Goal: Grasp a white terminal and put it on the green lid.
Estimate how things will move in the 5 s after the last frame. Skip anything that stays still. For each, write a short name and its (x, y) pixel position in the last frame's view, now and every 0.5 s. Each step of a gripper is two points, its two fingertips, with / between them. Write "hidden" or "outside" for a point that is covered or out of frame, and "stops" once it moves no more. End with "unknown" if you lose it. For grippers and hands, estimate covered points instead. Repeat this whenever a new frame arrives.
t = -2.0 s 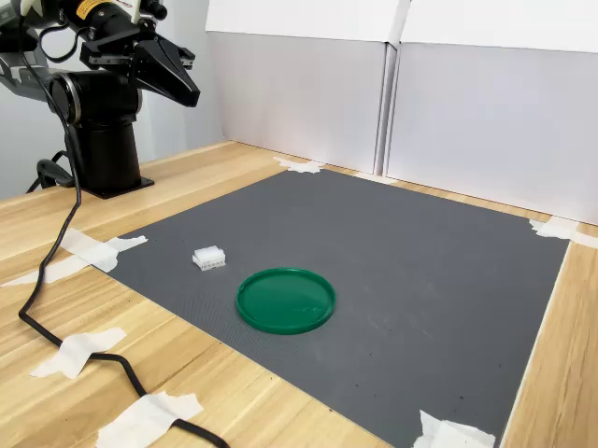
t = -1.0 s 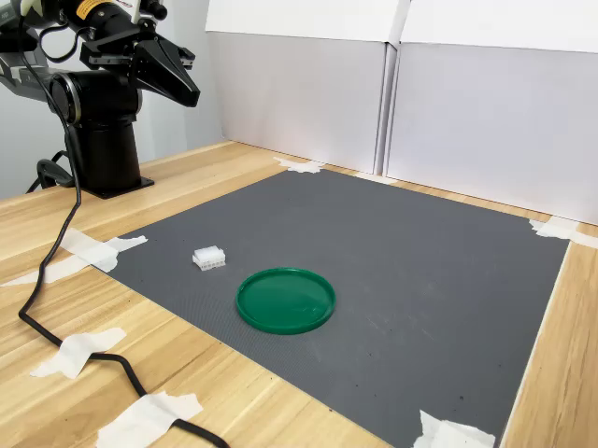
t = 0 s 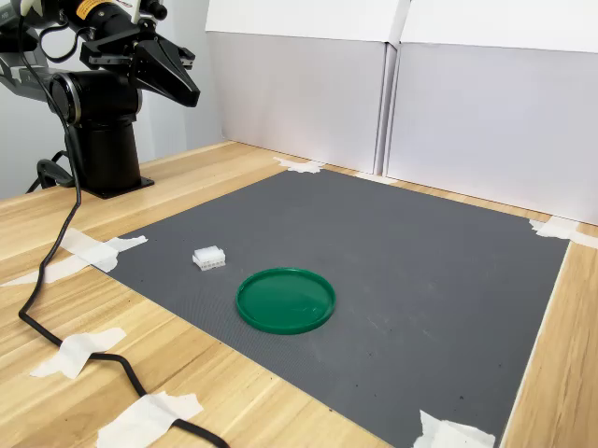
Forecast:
black robot gripper: (193, 100)/(197, 99) (193, 100)/(197, 99) (195, 100)/(198, 99) (205, 101)/(209, 100) (209, 112)/(214, 108) (189, 137)/(197, 128) (176, 153)/(187, 140) (197, 134)/(207, 120) (202, 176)/(207, 158) (203, 234)/(205, 216) (206, 263)/(208, 244)

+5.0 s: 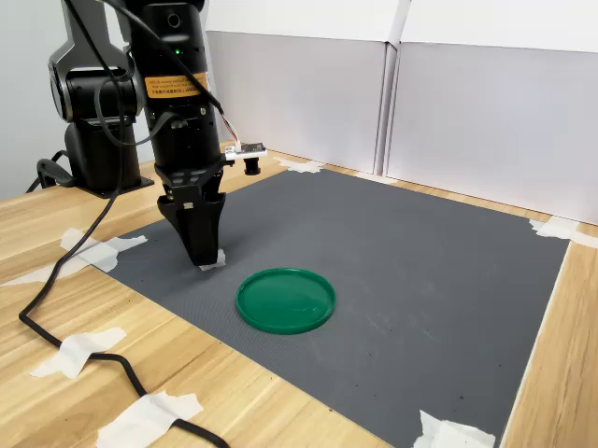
white terminal connector: (209, 259) (214, 245) (219, 232) (224, 219) (253, 238) (281, 257) (274, 290) stops
black robot gripper: (206, 263)/(208, 244) (209, 253)/(212, 235) (213, 242)/(216, 227) (217, 231)/(221, 218) (246, 251)/(249, 237) (275, 271)/(278, 256) (271, 295)/(274, 277) (313, 167)/(311, 151) (306, 43)/(304, 35) (234, 42)/(238, 39) (197, 75)/(203, 73)

